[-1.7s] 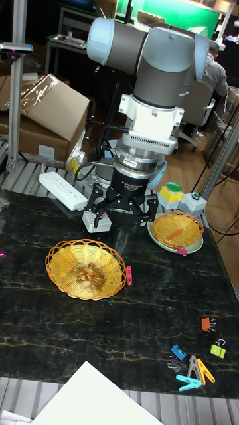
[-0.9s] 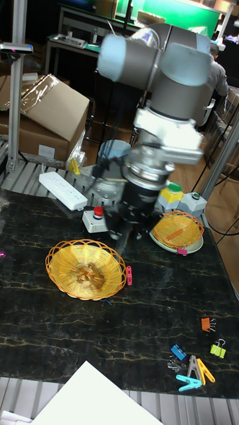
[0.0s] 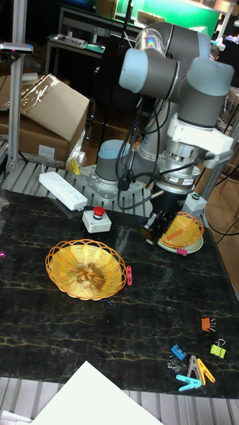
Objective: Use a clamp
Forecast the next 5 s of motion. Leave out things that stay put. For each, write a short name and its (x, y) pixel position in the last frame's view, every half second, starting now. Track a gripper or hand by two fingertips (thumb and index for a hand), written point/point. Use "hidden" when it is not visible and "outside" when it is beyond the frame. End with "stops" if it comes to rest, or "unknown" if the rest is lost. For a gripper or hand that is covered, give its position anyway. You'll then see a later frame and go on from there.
black two-finger gripper: (150, 248)/(155, 238) (142, 242)/(146, 232) (138, 241)/(142, 229) (141, 250)/(143, 238) (144, 260)/(145, 246) (143, 267)/(145, 252) (142, 272)/(143, 257) (140, 276)/(142, 261) (137, 279)/(138, 264) (134, 281)/(136, 266) (133, 278)/(134, 269)

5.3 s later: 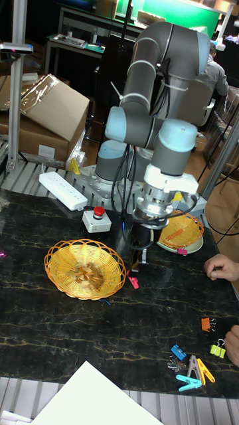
pink clothespin: (133, 279) (129, 263) (128, 251) (130, 249) (122, 257) (115, 264) (110, 270) (109, 268) (113, 254) (113, 249) (103, 249)
large yellow woven basket: (85, 270) (85, 270) (95, 275) (116, 285) (126, 284) (136, 283) (132, 282) (110, 279) (96, 267) (71, 263) (57, 268)
orange binder clip: (208, 325) (204, 325) (200, 326) (198, 329) stops
black two-finger gripper: (133, 276)/(133, 271) (128, 259)/(129, 254) (127, 246)/(129, 243) (128, 244)/(132, 242) (121, 252)/(125, 249) (114, 259)/(118, 257) (109, 265)/(113, 262) (108, 263)/(112, 260) (113, 249)/(116, 246) (113, 244)/(116, 242) (104, 244)/(106, 241)
hand on the left: (212, 275)/(209, 276) (173, 275)/(162, 265) (152, 278)/(140, 267) (156, 285)/(151, 282) (157, 277)/(148, 271) (157, 270)/(146, 260) (156, 271)/(143, 261) (151, 280)/(138, 273) (137, 271)/(127, 263) (124, 263)/(109, 258) (114, 267)/(105, 260)
hand on the right: (235, 332)/(232, 331) (212, 299)/(207, 300) (194, 280)/(188, 283) (187, 284)/(181, 288) (186, 284)/(180, 285) (185, 283)/(179, 282) (181, 284)/(172, 283) (176, 286)/(160, 289) (176, 286)/(163, 289) stops

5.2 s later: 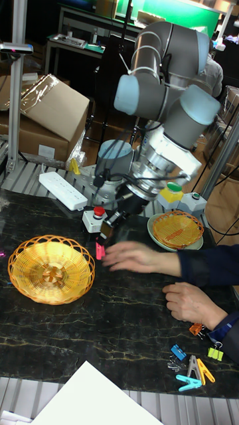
pink clothespin: (100, 249) (89, 241) (75, 231) (72, 226) (72, 222) (65, 224) (58, 225) (55, 227) (52, 229) (50, 232) (49, 236)
large yellow woven basket: (52, 270) (52, 270) (52, 270) (52, 270) (51, 270) (51, 270) (51, 270) (49, 273) (45, 279) (44, 281) (44, 281)
black two-finger gripper: (100, 244)/(103, 241) (89, 236)/(92, 234) (75, 226)/(78, 224) (72, 221)/(75, 219) (71, 218)/(75, 216) (65, 219)/(68, 217) (59, 221)/(62, 218) (55, 222)/(58, 220) (53, 225)/(56, 222) (51, 228)/(54, 225) (49, 231)/(52, 228)
hand on the left: (110, 269)/(103, 261) (124, 272)/(117, 268) (141, 276)/(134, 277) (144, 278)/(137, 279) (140, 277)/(133, 278) (120, 272)/(112, 267) (101, 266)/(91, 256) (107, 269)/(98, 260) (144, 280)/(137, 280) (158, 285)/(152, 290) (157, 286)/(152, 292)

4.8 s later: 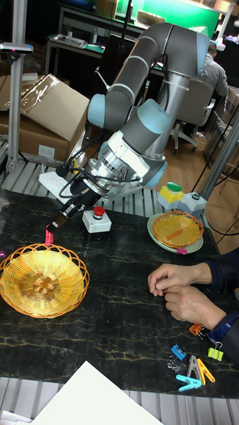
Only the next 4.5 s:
pink clothespin: (49, 236) (48, 236) (48, 237) (49, 238) (49, 241) (50, 244) (50, 246) (52, 247) (53, 248) (55, 249)
large yellow woven basket: (44, 281) (44, 282) (44, 282) (44, 282) (43, 285) (43, 287) (42, 289) stops
black two-finger gripper: (50, 230)/(52, 228) (49, 231)/(52, 229) (49, 231)/(52, 229) (50, 232)/(52, 230) (50, 236)/(53, 233) (51, 239)/(53, 236) (51, 241)/(54, 239) (57, 238)/(63, 233) (64, 236)/(72, 226) (69, 233)/(80, 221)

